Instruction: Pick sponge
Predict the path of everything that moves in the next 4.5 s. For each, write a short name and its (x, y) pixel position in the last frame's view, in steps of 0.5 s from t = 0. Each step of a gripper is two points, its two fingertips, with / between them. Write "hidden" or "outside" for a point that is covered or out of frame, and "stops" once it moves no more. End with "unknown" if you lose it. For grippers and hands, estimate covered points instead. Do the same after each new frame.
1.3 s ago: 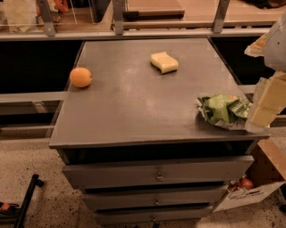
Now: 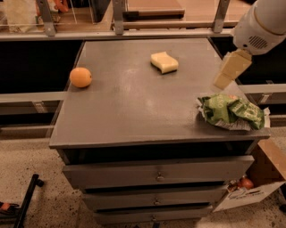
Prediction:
yellow sponge: (164, 62) (164, 62) (164, 62) (164, 62) (164, 62) (164, 62) (164, 62) (162, 63) (162, 59) (163, 53)
robot gripper: (216, 89)/(232, 33) (207, 83)/(226, 33) (203, 81)/(222, 33) (187, 75)/(207, 34) (173, 72)/(194, 38) (162, 72)/(183, 43) (156, 77)/(174, 53) (155, 75)/(169, 58) (157, 69)/(168, 56) (161, 61)/(170, 49)

